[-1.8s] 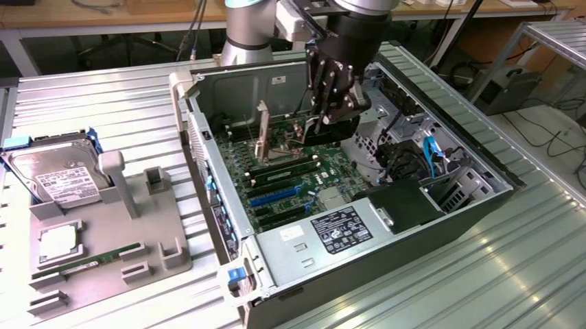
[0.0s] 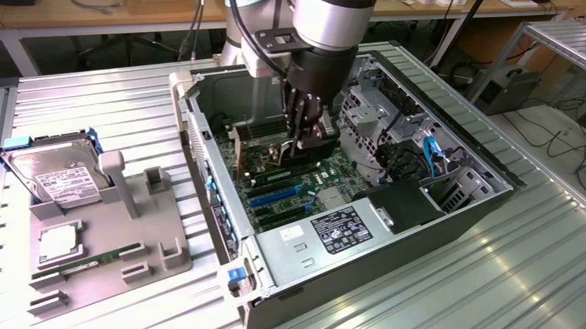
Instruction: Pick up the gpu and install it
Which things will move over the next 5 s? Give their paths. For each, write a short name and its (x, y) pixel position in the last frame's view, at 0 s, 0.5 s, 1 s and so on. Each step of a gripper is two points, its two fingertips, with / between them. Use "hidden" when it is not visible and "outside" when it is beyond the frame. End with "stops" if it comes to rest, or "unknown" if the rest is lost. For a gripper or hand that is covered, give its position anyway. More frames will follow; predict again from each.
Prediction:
graphics card with metal bracket: (287, 154) (285, 158) (284, 162) (283, 166) (282, 170) (279, 173) (278, 175) (278, 177) stops
gripper: (340, 145)/(343, 152) (338, 150)/(342, 157) (337, 155)/(341, 162) (336, 159)/(339, 167) (333, 162)/(337, 170) (331, 165)/(335, 173) (330, 167)/(333, 174) (330, 167)/(333, 175) stops

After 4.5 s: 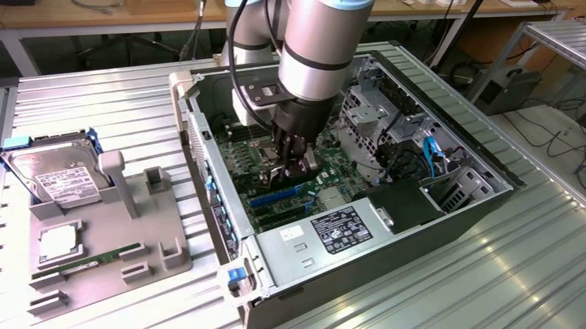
graphics card with metal bracket: (277, 179) (277, 180) (276, 184) (276, 189) stops
gripper: (327, 169)/(330, 177) (326, 170)/(330, 177) (326, 171)/(329, 178) (324, 177)/(327, 185) stops

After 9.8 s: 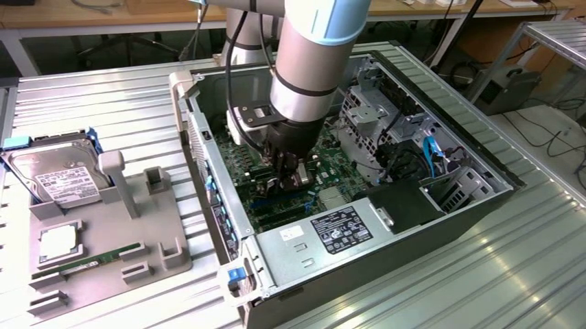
gripper: (320, 181)/(323, 188) (319, 180)/(323, 188) (319, 178)/(323, 189) (321, 171)/(325, 182) (322, 170)/(325, 178) (323, 173)/(324, 174) stops

